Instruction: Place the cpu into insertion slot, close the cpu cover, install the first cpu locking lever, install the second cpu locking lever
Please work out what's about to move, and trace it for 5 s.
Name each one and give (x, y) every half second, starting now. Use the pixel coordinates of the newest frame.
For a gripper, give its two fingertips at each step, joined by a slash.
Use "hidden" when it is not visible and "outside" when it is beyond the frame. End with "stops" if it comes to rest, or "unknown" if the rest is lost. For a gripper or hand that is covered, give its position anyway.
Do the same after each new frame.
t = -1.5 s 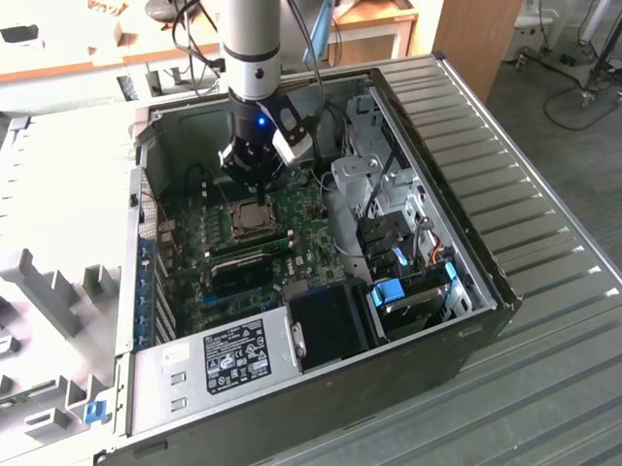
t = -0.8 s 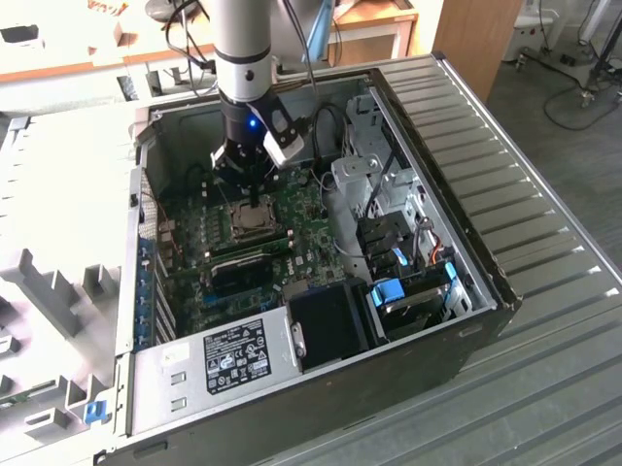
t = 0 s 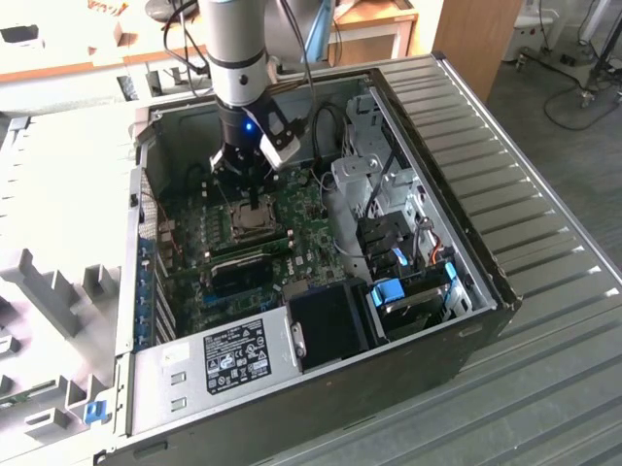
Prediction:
black robot gripper: (253, 210)/(257, 209) (250, 211)/(254, 210) (248, 213)/(252, 212) (244, 215)/(248, 214) (240, 217)/(244, 216) (237, 219)/(241, 218) (235, 222)/(239, 221) stops

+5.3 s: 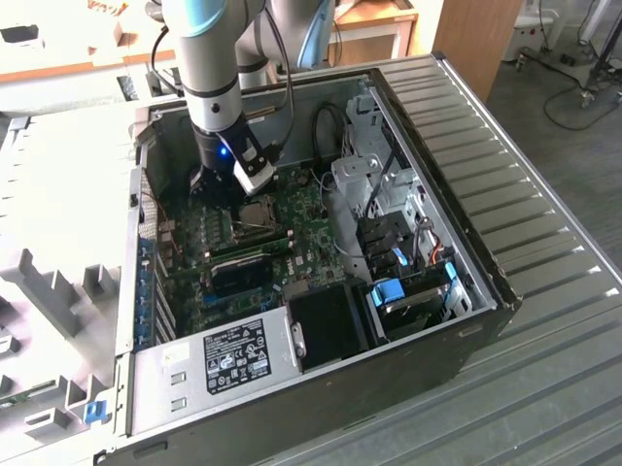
black robot gripper: (234, 226)/(238, 225) (234, 224)/(238, 223) (234, 222)/(238, 221) (233, 219)/(237, 218) (233, 217)/(237, 216) (234, 217)/(238, 216) (237, 216)/(241, 215) (244, 215)/(248, 214) (247, 214)/(251, 213) stops

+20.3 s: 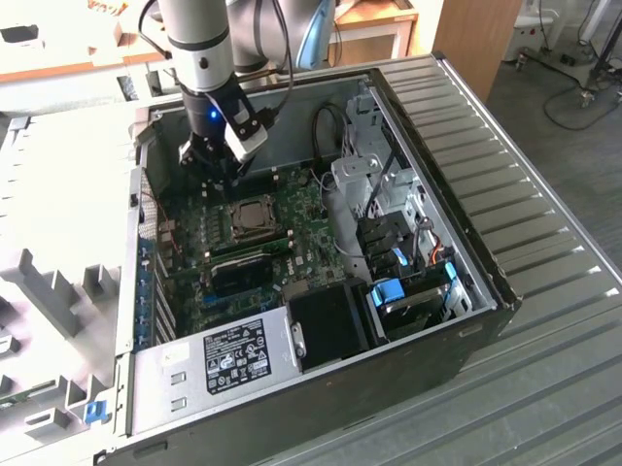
black robot gripper: (228, 203)/(232, 202) (226, 204)/(230, 203) (223, 204)/(227, 203) (220, 204)/(224, 203) (217, 204)/(221, 203) (214, 205)/(217, 204) stops

